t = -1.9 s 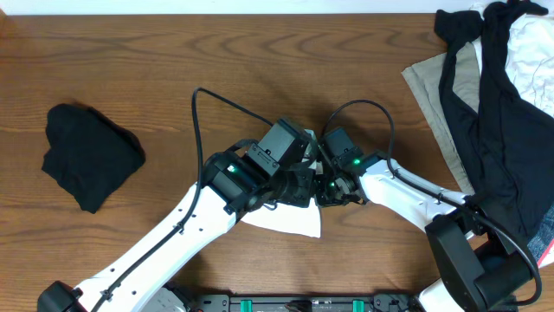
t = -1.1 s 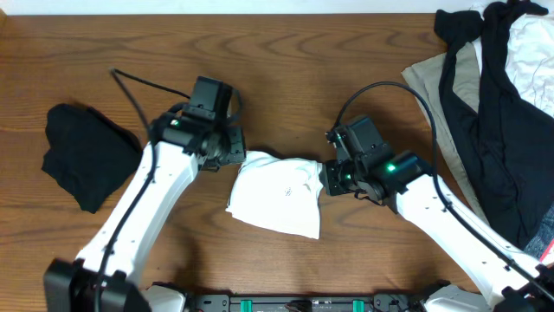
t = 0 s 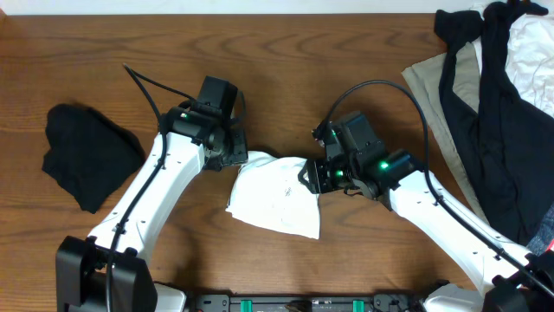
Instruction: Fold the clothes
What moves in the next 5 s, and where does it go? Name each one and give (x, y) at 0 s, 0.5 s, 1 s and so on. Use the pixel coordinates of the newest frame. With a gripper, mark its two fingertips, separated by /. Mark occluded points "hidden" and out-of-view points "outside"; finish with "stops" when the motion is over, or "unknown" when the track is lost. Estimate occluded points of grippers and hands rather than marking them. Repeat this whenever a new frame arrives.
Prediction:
folded white shirt: (276, 194) (276, 194) (296, 189) (304, 187) (303, 187) (307, 189) stops
robot's left gripper: (223, 156)/(242, 153) (222, 160)/(241, 157) (221, 161)/(240, 158) (227, 151)/(246, 150) (252, 151)/(269, 154) (263, 163)/(280, 166) (264, 164)/(281, 168) (264, 164)/(281, 168) (258, 164)/(280, 168) (264, 159)/(283, 163) (277, 163)/(295, 168)
robot's right gripper: (299, 177)/(315, 174) (320, 178)/(320, 178) (349, 175)/(361, 175) (353, 173)/(370, 173) (320, 196)/(335, 194) (307, 212)/(322, 209) (316, 214)/(331, 212) (318, 215)/(328, 214) (324, 215)/(325, 215) (330, 214)/(330, 214) (330, 213)/(330, 213)

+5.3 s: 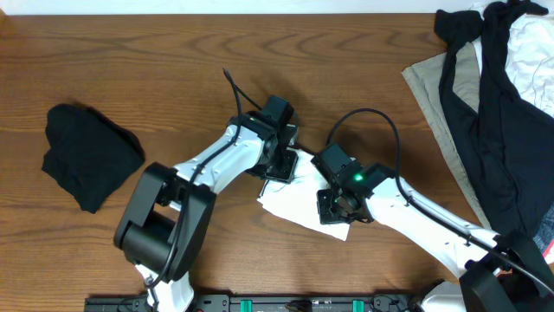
folded white shirt: (310, 192) (311, 193) (311, 193) (313, 193) (313, 193) (313, 193) (313, 193) (313, 193) (312, 193) (303, 194) (294, 195)
robot's left gripper: (276, 174)/(293, 179) (277, 175)/(293, 179) (277, 176)/(293, 180) (276, 171)/(293, 175) (275, 170)/(292, 174) (275, 173)/(292, 177) (272, 175)/(289, 180) (270, 171)/(287, 173) (270, 172)/(287, 174) (251, 179)/(269, 180) (242, 176)/(260, 177)
robot's right gripper: (332, 214)/(332, 214) (361, 208)/(369, 209) (357, 203)/(361, 203) (324, 174)/(324, 174) (311, 181)/(311, 181) (323, 193)/(323, 193) (324, 194)/(325, 194) (326, 195)/(330, 198) (344, 192)/(347, 196) (381, 188)/(387, 190) (388, 178)/(395, 179)

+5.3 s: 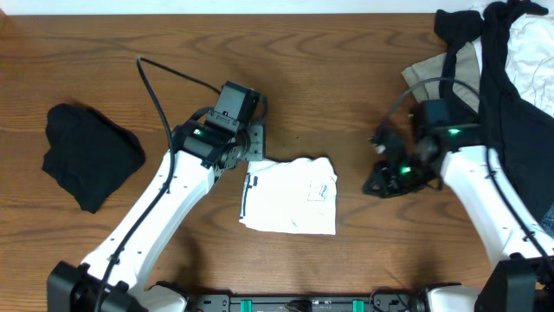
folded white shirt: (289, 196) (289, 196) (289, 196) (287, 198) (289, 194) (296, 186) (296, 186) (296, 187) (285, 183) (251, 171) (173, 145)
robot's left gripper: (235, 139)/(260, 140) (245, 140)/(265, 144) (244, 160)/(264, 163) (239, 182)/(256, 185) (239, 199)/(251, 199) (244, 211)/(255, 211) (239, 179)/(268, 180) (254, 177)/(279, 178) (275, 184)/(277, 184) (234, 173)/(235, 173) (153, 141)/(154, 141)
robot's right gripper: (364, 190)/(366, 190) (318, 211)/(323, 209) (313, 225)/(318, 223) (315, 220)/(320, 218) (314, 179)/(323, 176) (320, 163)/(331, 158) (330, 158)/(343, 152) (329, 167)/(341, 161) (331, 168)/(341, 164) (333, 171)/(343, 167) (334, 172)/(344, 168)

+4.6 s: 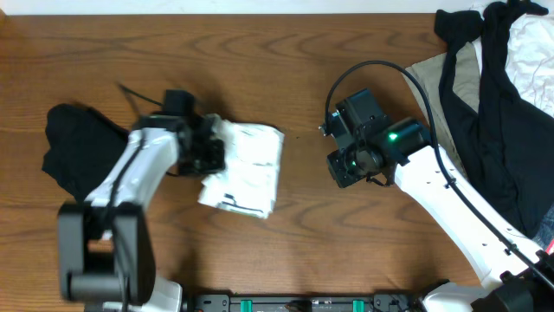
folded white shirt: (244, 168) (156, 139) (124, 115) (96, 123) (97, 138) (94, 146) (89, 152) (80, 152) stops
robot's left gripper: (219, 165)/(220, 164) (140, 136)/(141, 136) (116, 116)/(117, 116) (78, 124)/(80, 123) (84, 138)/(85, 137) (51, 168)/(80, 143) (52, 174)/(80, 140) (131, 126)/(169, 110) (175, 134)/(216, 128) (174, 143)/(219, 145) (153, 181)/(203, 185)
robot's right gripper: (333, 171)/(343, 167) (334, 173)/(344, 168) (336, 173)/(346, 169) (336, 173)/(346, 169) (338, 176)/(347, 172) (338, 176)/(348, 171) (336, 173)/(346, 168) (315, 137)/(356, 131) (357, 114)/(397, 119) (375, 142)/(421, 144) (392, 196)/(439, 201)

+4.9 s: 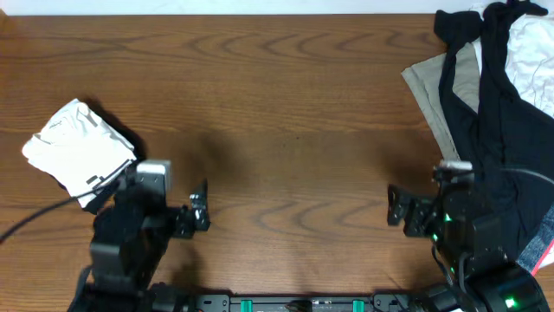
robot's left gripper: (156, 176)/(206, 180) (153, 188)/(203, 192) (154, 188)/(203, 192) (154, 188)/(203, 192) (154, 189)/(203, 192) (154, 189)/(203, 192) (154, 189)/(203, 192) (154, 189)/(203, 192) (152, 194)/(201, 196) (154, 164)/(203, 169) (160, 173)/(207, 178)
robot's right gripper: (390, 187)/(437, 191) (395, 211)/(442, 216) (402, 214)/(450, 221) (415, 198)/(455, 212) (411, 169)/(456, 173) (407, 172)/(453, 174) stops

